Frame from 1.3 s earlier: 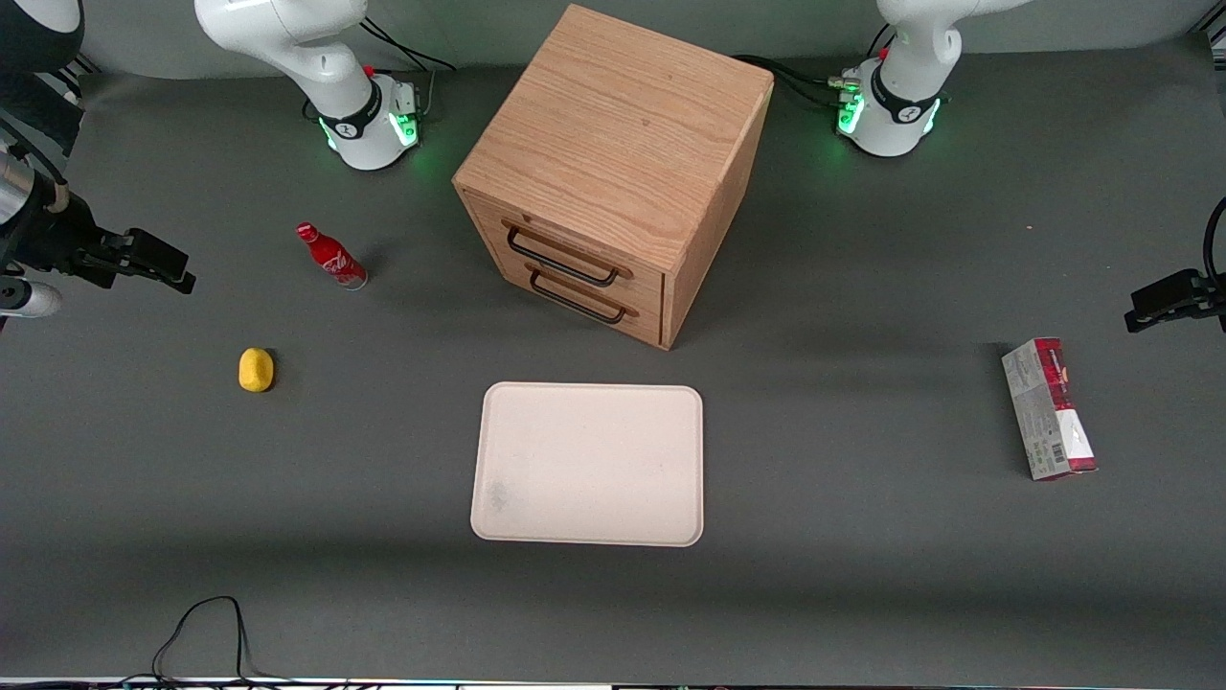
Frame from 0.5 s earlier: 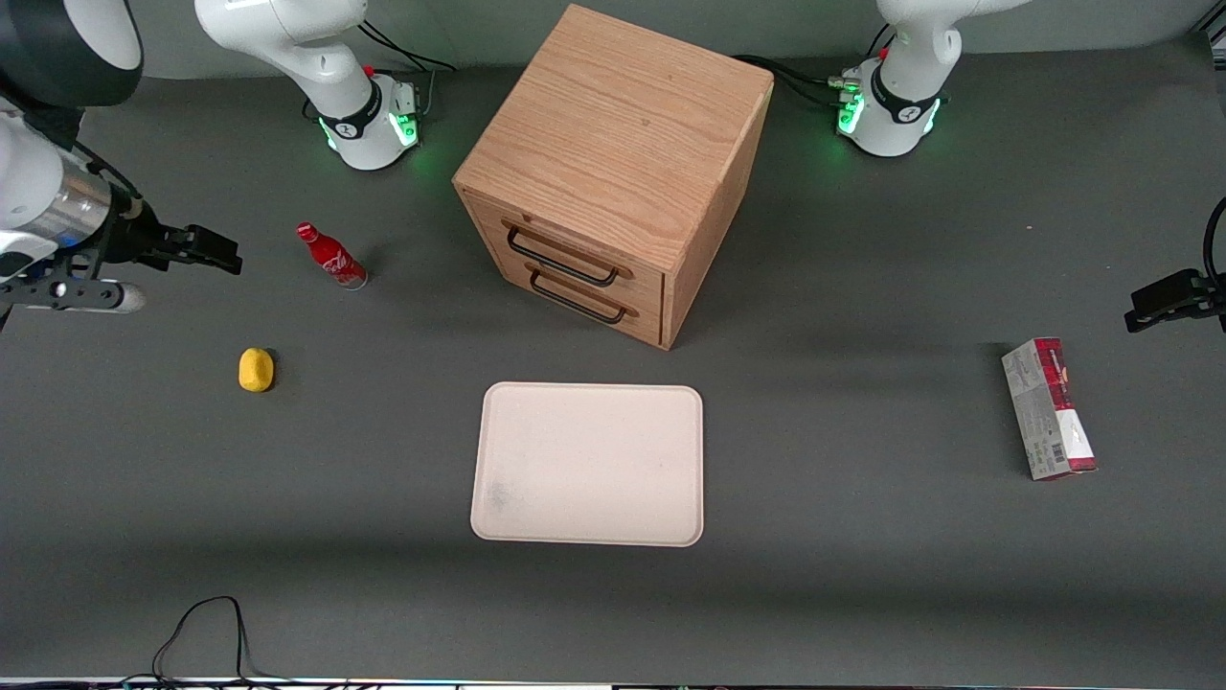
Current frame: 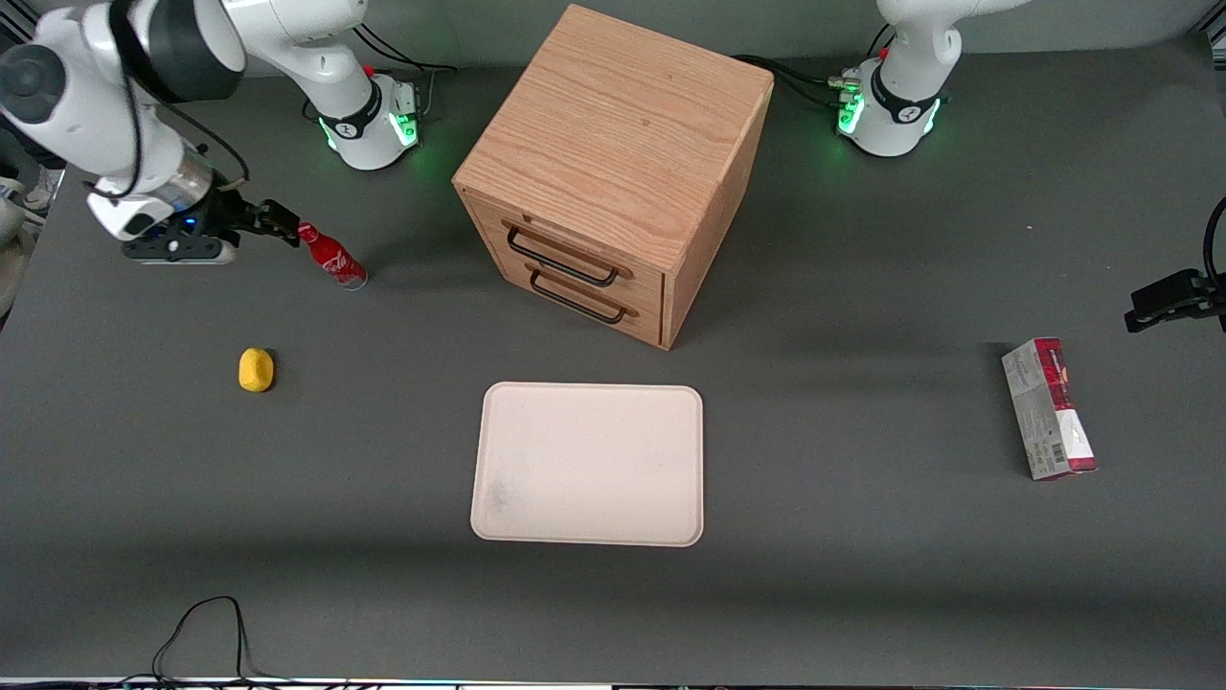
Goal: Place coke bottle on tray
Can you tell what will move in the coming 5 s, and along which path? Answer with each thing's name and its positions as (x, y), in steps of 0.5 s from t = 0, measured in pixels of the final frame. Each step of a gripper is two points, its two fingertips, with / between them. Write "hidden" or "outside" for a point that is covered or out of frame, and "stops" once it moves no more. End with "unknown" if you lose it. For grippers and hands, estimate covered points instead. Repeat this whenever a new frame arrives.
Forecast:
gripper: (239, 243)/(294, 242) (277, 250)/(328, 248) (270, 248)/(320, 247) (273, 247)/(322, 247) (278, 244)/(326, 247) (300, 247)/(319, 250) (302, 249)/(318, 252) (289, 253)/(324, 259) (207, 249)/(264, 258) (81, 163)/(153, 168) (172, 190)/(235, 189)

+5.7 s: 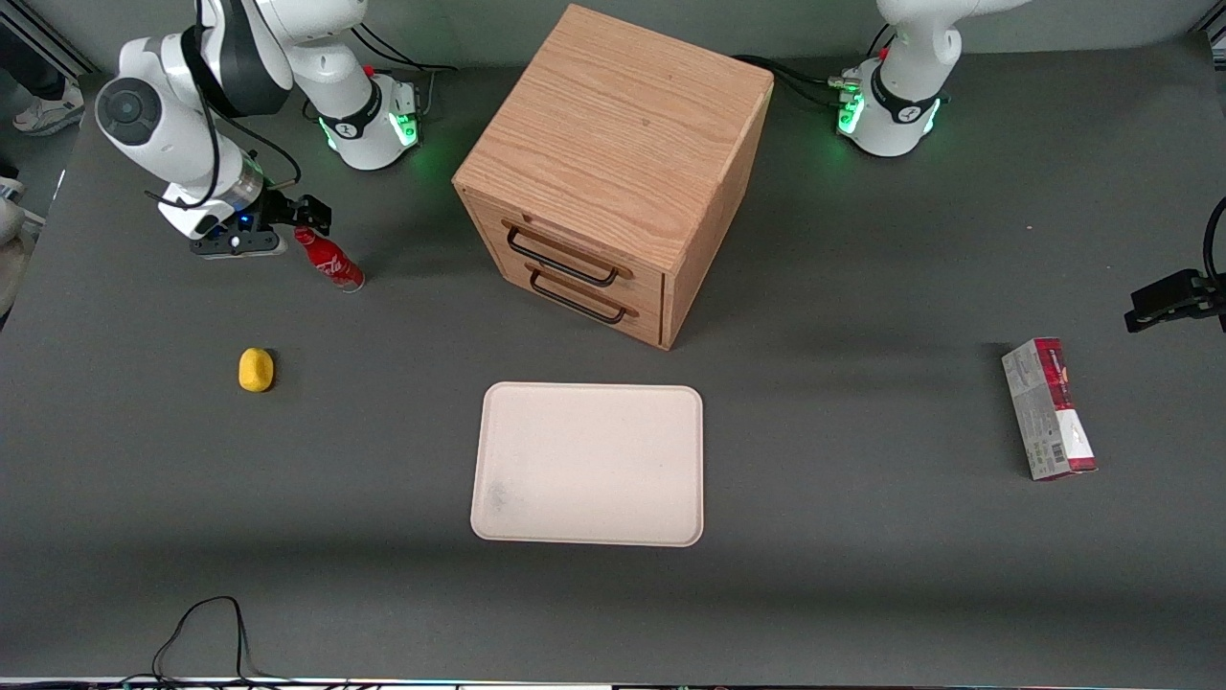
red coke bottle: (329, 259) (329, 259) (329, 259) (325, 260) (304, 270) (276, 283) (292, 320) (384, 399) (464, 468) (479, 481) (493, 494)
gripper: (272, 234)/(324, 230) (270, 242)/(319, 240) (284, 246)/(314, 245) (294, 249)/(312, 250) (292, 251)/(310, 252) (245, 260)/(266, 261) (214, 301)/(240, 302) (297, 389)/(323, 388) (439, 462)/(462, 460) (469, 488)/(490, 487) (456, 490)/(509, 489)

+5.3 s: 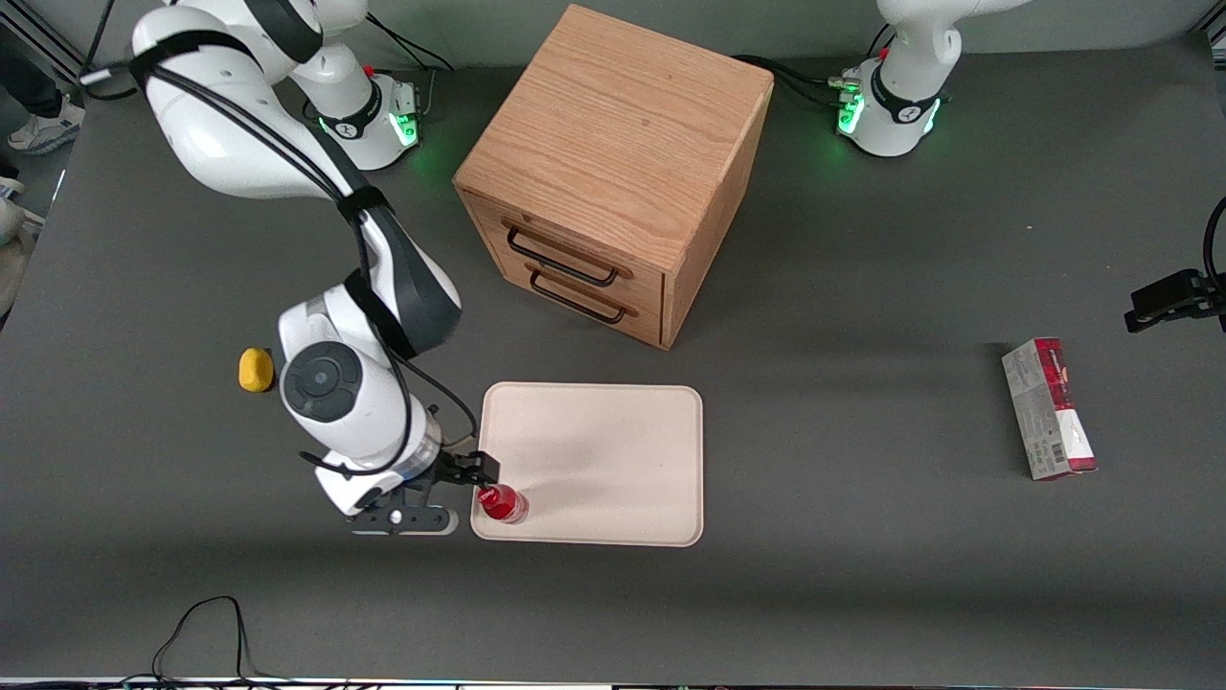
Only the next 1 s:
gripper: (425, 484)/(486, 484) (308, 420)/(374, 418) (146, 293)/(211, 294)

